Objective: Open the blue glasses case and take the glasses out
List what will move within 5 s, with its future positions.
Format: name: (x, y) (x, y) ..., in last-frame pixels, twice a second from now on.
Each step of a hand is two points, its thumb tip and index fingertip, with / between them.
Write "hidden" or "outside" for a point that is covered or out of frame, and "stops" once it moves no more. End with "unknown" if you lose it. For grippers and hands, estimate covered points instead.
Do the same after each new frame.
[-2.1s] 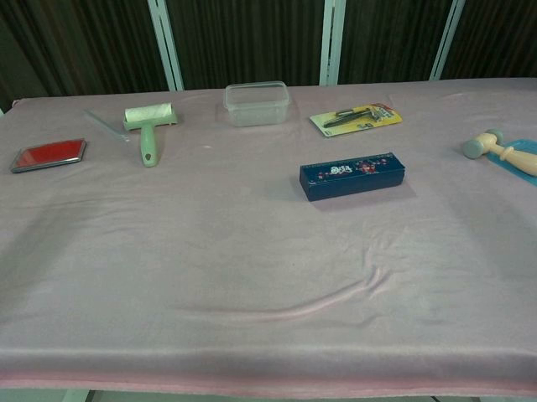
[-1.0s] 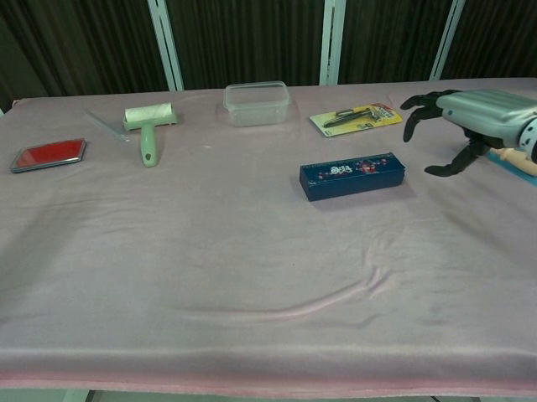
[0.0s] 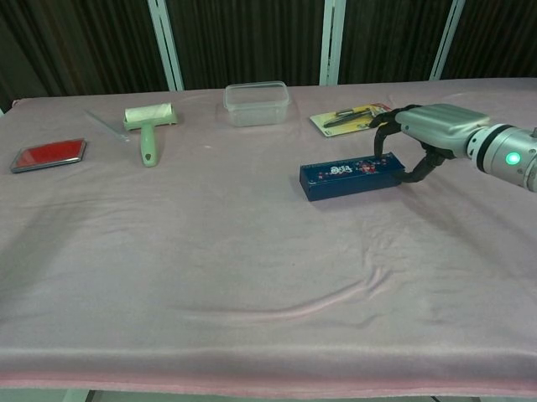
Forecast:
blue glasses case: (352, 176) (351, 176) (350, 176) (348, 175) (348, 175) (347, 172) (346, 168) (344, 170) (338, 182) (373, 198) (393, 188)
wire-frame glasses: hidden hidden hidden hidden hidden hidden hidden hidden hidden (403, 197) (415, 184)
five-fingered robot hand: (394, 174)/(378, 159) (390, 172)/(378, 160) (385, 160)/(376, 156) (372, 145)/(363, 138) (371, 140)/(352, 112) (392, 169)/(362, 135) (366, 189)/(341, 160) (347, 199)/(329, 174) (358, 215)/(337, 191) (425, 219)/(398, 198) (456, 201)/(419, 163)

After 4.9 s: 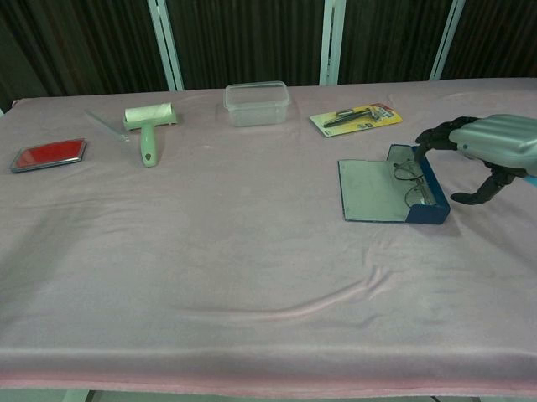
blue glasses case: (393, 188) (393, 188) (393, 188) (394, 190) (399, 201) (355, 217) (374, 240) (394, 215) stops
wire-frame glasses: (415, 184) (415, 184) (415, 184) (415, 186) (420, 196) (375, 208) (375, 217) (386, 195) stops
five-fingered robot hand: (451, 197)/(417, 161) (473, 216)/(429, 172) (450, 231)/(414, 199) (437, 228)/(419, 208) (429, 232)/(431, 219) (400, 245)/(404, 234) (437, 240)/(414, 215) (455, 212)/(399, 159) (434, 192)/(394, 143) (381, 176)/(369, 164) (389, 182)/(378, 170)

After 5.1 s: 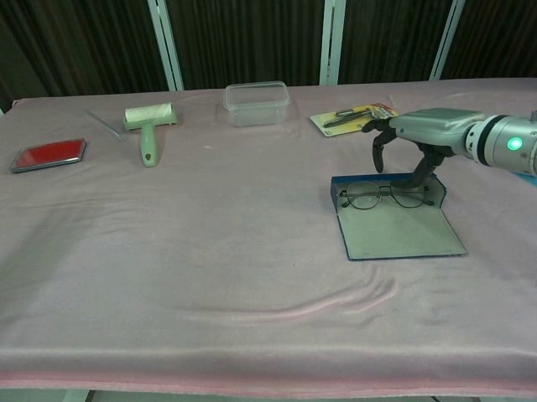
blue glasses case: (394, 215) (391, 213) (384, 205) (373, 181) (368, 175) (380, 163) (421, 162) (425, 170) stops
wire-frame glasses: (386, 195) (383, 192) (376, 181) (368, 170) (367, 211) (377, 217) stops
five-fingered robot hand: (391, 183)/(380, 172) (382, 181)/(376, 170) (373, 171)/(370, 160) (365, 147)/(364, 136) (363, 141)/(361, 130) (376, 130)/(374, 119) (418, 132)/(415, 121) (418, 148)/(403, 112) (404, 181)/(381, 151) (403, 205)/(398, 194) (391, 213)/(387, 203)

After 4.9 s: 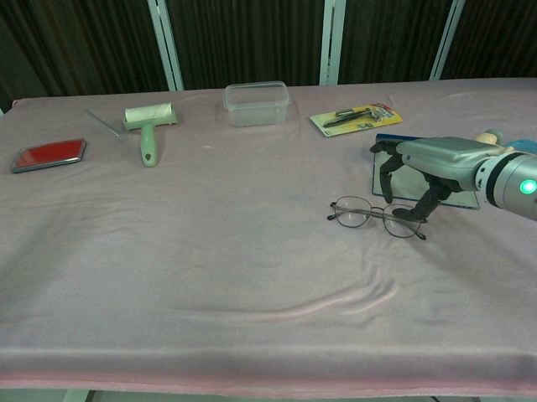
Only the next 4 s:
wire-frame glasses: (378, 217) (378, 216) (381, 218) (381, 217) (350, 209) (281, 196) (248, 191) stops
five-fingered robot hand: (393, 212)/(389, 202) (383, 216)/(379, 209) (378, 213)/(379, 210) (376, 213)/(378, 210) (346, 203)/(348, 201) (277, 192)/(280, 187) (252, 191)/(258, 170) (266, 178)/(269, 147) outside

